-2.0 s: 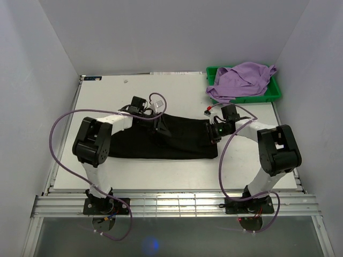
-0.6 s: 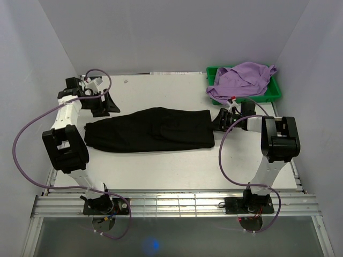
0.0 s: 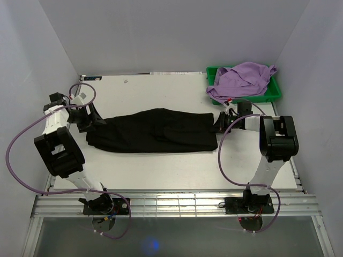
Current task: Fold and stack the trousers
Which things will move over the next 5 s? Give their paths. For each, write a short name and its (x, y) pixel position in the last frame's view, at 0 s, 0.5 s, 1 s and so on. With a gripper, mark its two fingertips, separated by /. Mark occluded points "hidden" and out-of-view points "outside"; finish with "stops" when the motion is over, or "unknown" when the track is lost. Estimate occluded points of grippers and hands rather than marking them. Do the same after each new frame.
black trousers: (155, 132) (182, 133) (183, 132) (182, 132) (180, 133) (179, 133) (177, 132) stops
robot's left gripper: (96, 129)/(106, 123) (103, 136)/(112, 129) (118, 136)/(124, 132) (133, 136)/(133, 136) (140, 138)/(140, 138) (146, 139)/(146, 139) (145, 139)/(147, 138) (133, 135)/(140, 131) (142, 135)/(149, 131) (150, 137)/(152, 135) (153, 132)/(153, 132)
robot's right gripper: (210, 130)/(210, 130) (233, 126)/(233, 126) (230, 118)/(231, 118) (209, 109)/(209, 109) (178, 116)/(179, 116) (158, 122)/(158, 122) (150, 129)/(152, 129) (143, 114)/(152, 114) (197, 117)/(212, 112) (211, 154)/(223, 145) (210, 148)/(221, 137)

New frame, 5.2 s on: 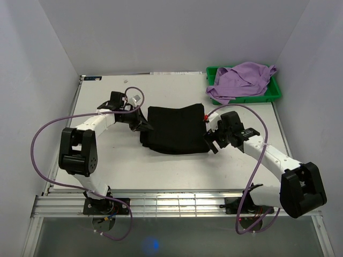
black trousers: (176, 130) (172, 130) (168, 131) (168, 132) (164, 128) (162, 125) (157, 121) (129, 101) (115, 88) (112, 85) (112, 85)
robot's left gripper: (153, 129)/(153, 129) (144, 134)/(144, 134) (133, 127)/(138, 125) (154, 139)/(156, 136) (147, 135)/(151, 131) (160, 114)/(174, 118) (153, 133)/(168, 134) (121, 111)/(134, 110) (110, 95)/(122, 96) (109, 93)/(122, 94) (99, 53)/(115, 56)
robot's right gripper: (210, 146)/(222, 135) (212, 142)/(224, 130) (190, 118)/(198, 109) (179, 114)/(183, 113) (177, 113)/(184, 113) (194, 83)/(209, 76) (210, 107)/(226, 101) (213, 107)/(229, 100) (213, 110)/(229, 104) (212, 109)/(228, 103) (212, 107)/(227, 100)

